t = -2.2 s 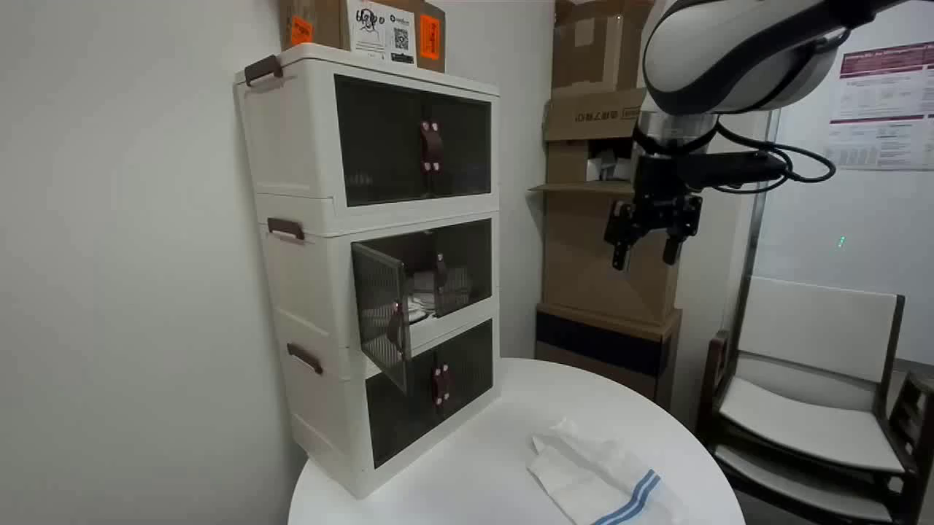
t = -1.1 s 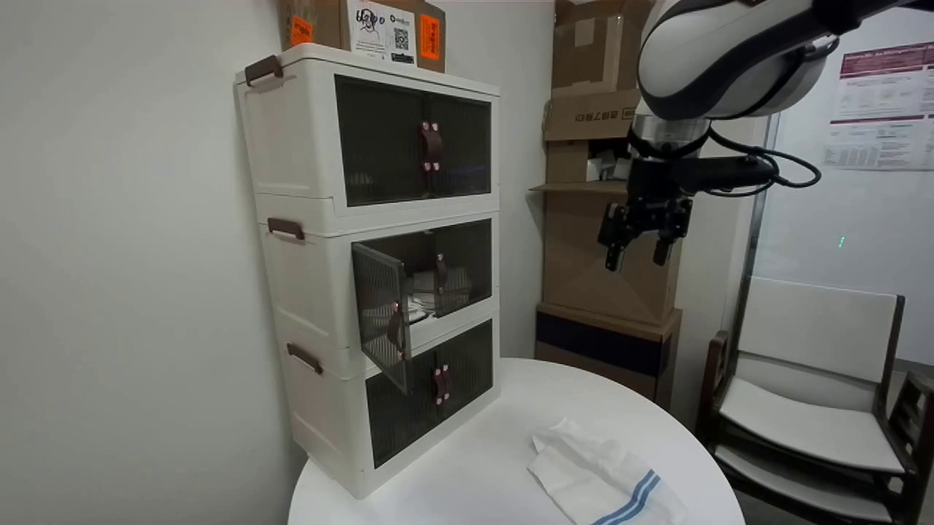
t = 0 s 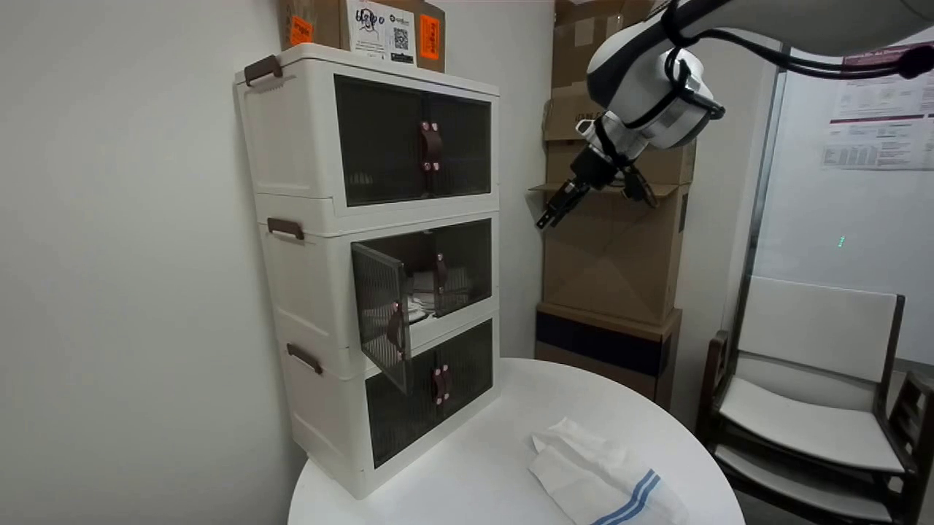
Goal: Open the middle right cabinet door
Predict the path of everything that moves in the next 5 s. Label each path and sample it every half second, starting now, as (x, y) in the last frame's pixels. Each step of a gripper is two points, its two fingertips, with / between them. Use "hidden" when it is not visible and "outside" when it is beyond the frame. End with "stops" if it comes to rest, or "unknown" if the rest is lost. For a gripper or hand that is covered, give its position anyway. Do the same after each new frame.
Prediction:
gripper: (550, 226)/(538, 231) (523, 244)/(522, 248) (530, 246)/(529, 250) (528, 245)/(535, 250) (488, 251)/(499, 255) (467, 267)/(477, 271) (455, 271)/(459, 271) (444, 274)/(447, 273) (442, 276)/(444, 275) (440, 280)/(442, 278) (445, 281)/(449, 277)

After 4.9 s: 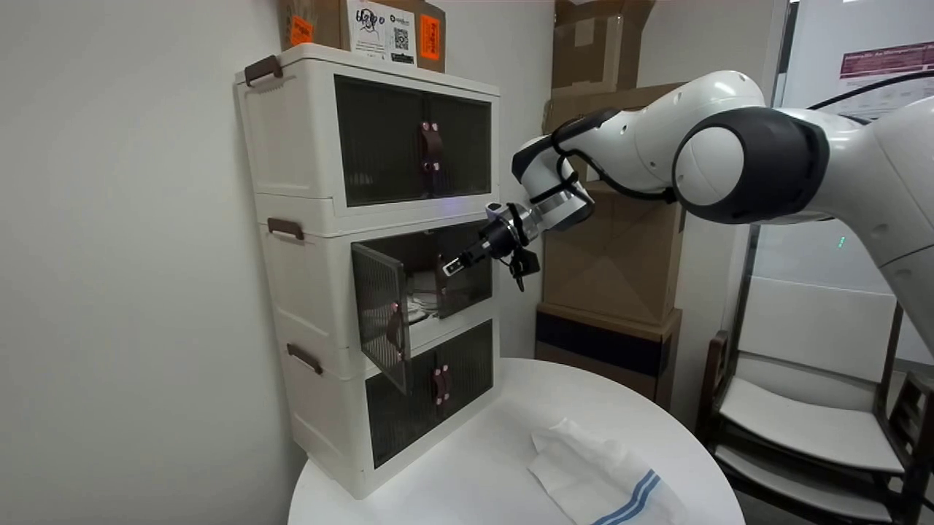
translucent dark cabinet door with brown handle: (464, 267) (474, 268) (485, 270) stops
gripper: (442, 281)/(445, 277) (463, 285)/(468, 278) (490, 285)/(493, 277) (507, 272)/(505, 265) (550, 229)/(545, 222) (562, 171)/(561, 158) (562, 174)/(561, 160) (507, 179)/(486, 166) (493, 198)/(458, 194) (518, 214)/(476, 216) (515, 231)/(474, 230)

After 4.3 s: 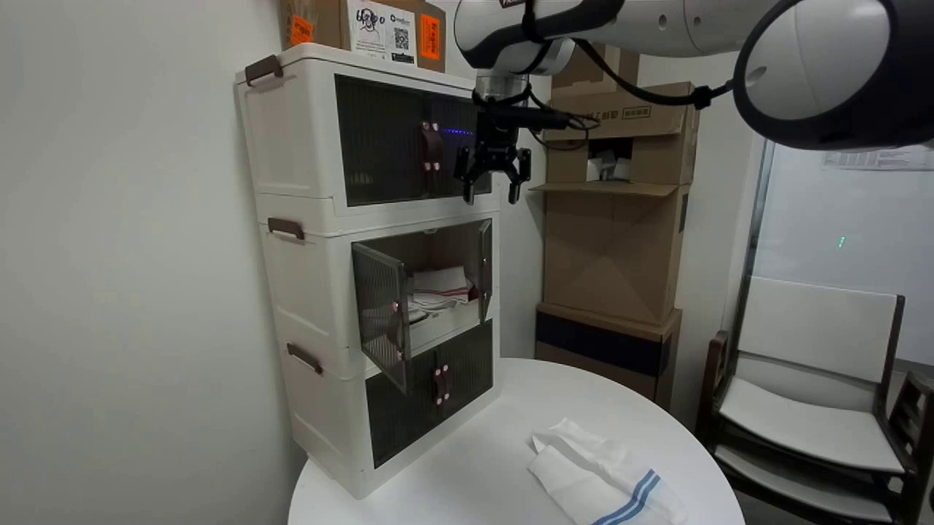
translucent dark cabinet door with brown handle: (485, 270) (488, 270) (492, 271) (498, 270) (513, 265) (525, 261) stops
gripper: (512, 204)/(472, 206) (517, 229)/(475, 229) (518, 238)/(478, 235) (538, 241)/(499, 242) (577, 225)/(538, 231) (598, 218)/(561, 227) (594, 156)/(554, 162) (530, 151)/(489, 140) (521, 222)/(481, 210) (588, 250)/(547, 252) (614, 244)/(582, 254)

